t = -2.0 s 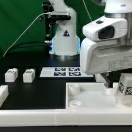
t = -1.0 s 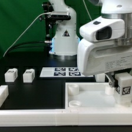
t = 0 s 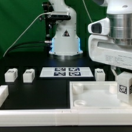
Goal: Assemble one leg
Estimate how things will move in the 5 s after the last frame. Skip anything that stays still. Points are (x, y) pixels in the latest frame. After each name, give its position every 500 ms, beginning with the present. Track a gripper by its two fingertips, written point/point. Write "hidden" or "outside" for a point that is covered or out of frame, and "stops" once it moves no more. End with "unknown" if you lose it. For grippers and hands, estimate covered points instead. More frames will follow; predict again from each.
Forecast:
gripper: (122, 83)/outside (127, 82)/outside (125, 80)/outside (120, 84)/outside (120, 88)/outside (125, 87)/outside (124, 87)/outside (123, 86)/outside (125, 84)/outside (131, 83)/outside (127, 80)/outside

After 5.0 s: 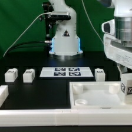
gripper: (127, 80)/outside (121, 84)/outside (119, 88)/outside (122, 89)/outside (123, 88)/outside (122, 87)/outside (124, 85)/outside (129, 83)/outside (125, 82)/outside (120, 86)/outside (119, 88)/outside

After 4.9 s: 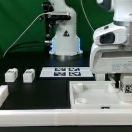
gripper: (119, 88)/outside (116, 88)/outside (122, 87)/outside (122, 86)/outside (123, 84)/outside (127, 83)/outside (123, 81)/outside (118, 84)/outside (116, 87)/outside (119, 88)/outside (122, 88)/outside

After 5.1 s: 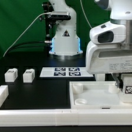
white table leg with tags: (128, 89) (128, 89) (129, 89) (127, 90) (126, 90) (126, 90) (126, 90) (125, 90) (125, 90) (126, 89) (127, 89)
gripper: (122, 88)/outside (124, 86)/outside (129, 84)/outside (130, 83)/outside (121, 84)/outside (118, 87)/outside (113, 89)/outside (116, 89)/(131, 88) (118, 89)/(130, 88) (119, 87)/(131, 89) (125, 85)/outside

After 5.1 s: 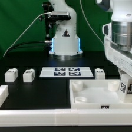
white table leg with tags: (127, 89) (126, 89) (124, 90) (124, 90) (124, 90) (124, 90) (124, 90) (123, 90) (124, 89) (126, 89) (128, 89)
white square tabletop with corner sockets: (103, 94) (102, 94) (101, 94) (101, 94) (101, 94) (101, 94) (101, 94) (100, 94) (101, 94) (102, 93) (102, 91)
gripper: (126, 85)/outside (129, 85)/(131, 91) (129, 82)/outside (124, 83)/outside (111, 88)/outside (111, 90)/outside (109, 90)/outside (117, 90)/(128, 89) (117, 89)/(130, 90) (123, 87)/outside (127, 86)/(131, 91)

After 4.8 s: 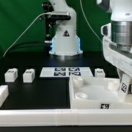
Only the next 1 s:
white square tabletop with corner sockets: (102, 92) (103, 89) (103, 88)
gripper: (126, 86)/outside (129, 86)/(130, 91) (131, 85)/(131, 91)

